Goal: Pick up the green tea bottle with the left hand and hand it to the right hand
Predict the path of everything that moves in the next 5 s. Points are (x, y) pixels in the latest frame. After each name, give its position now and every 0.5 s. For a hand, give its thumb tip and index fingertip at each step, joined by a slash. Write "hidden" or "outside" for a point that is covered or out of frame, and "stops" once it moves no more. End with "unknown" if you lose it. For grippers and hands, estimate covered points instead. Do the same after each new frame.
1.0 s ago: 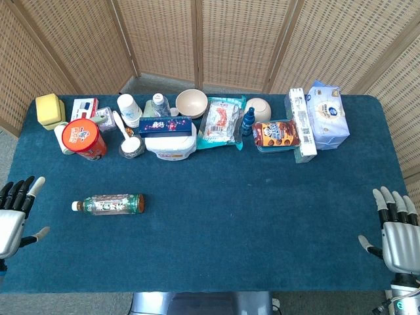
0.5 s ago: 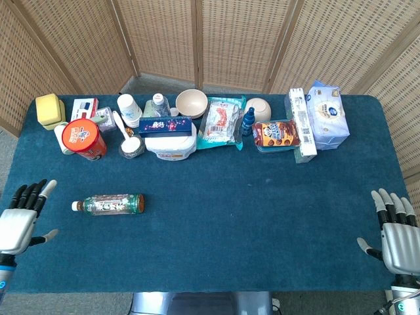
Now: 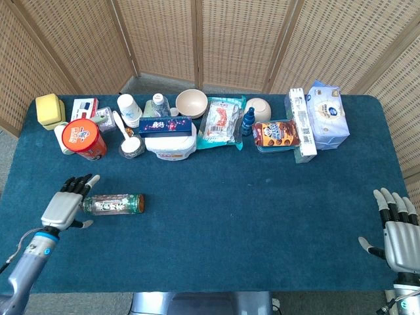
green tea bottle: (110, 205) (110, 205) (110, 206) (118, 203) (151, 197) (195, 200) (227, 201) (236, 202) (240, 203) stops
left robot hand: (92, 222)/(98, 176) (105, 218)/(114, 175) (109, 219)/(112, 192) (117, 216)/(120, 189) (147, 209)/(154, 182) (189, 213)/(200, 185) (217, 213)/(235, 187) (226, 214)/(245, 188) (230, 216)/(248, 191) stops
right robot hand: (360, 238)/(375, 191) (360, 238)/(377, 190) (359, 238)/(375, 190) (352, 239)/(364, 191) (327, 240)/(332, 192) (296, 239)/(299, 188) (281, 242)/(281, 190) (271, 240)/(271, 188) (262, 234)/(264, 182) (255, 225)/(257, 178) (248, 216)/(247, 177)

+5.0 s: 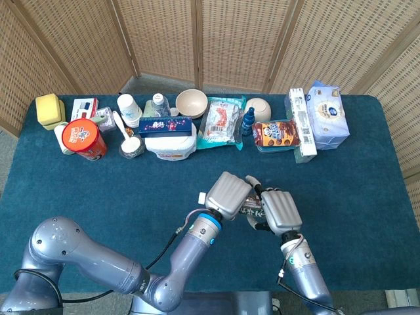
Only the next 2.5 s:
green tea bottle: (241, 204) (243, 206) (252, 203) (264, 193) (268, 182) (261, 176)
left robot hand: (232, 219)/(249, 191) (236, 219)/(252, 184) (224, 211)/(251, 161) (181, 195)/(202, 142) (115, 202)/(124, 145) (61, 224)/(61, 170)
right robot hand: (248, 216)/(247, 177) (251, 219)/(251, 183) (259, 219)/(261, 191) (269, 208)/(273, 182) (269, 198)/(275, 172) (258, 190)/(267, 165)

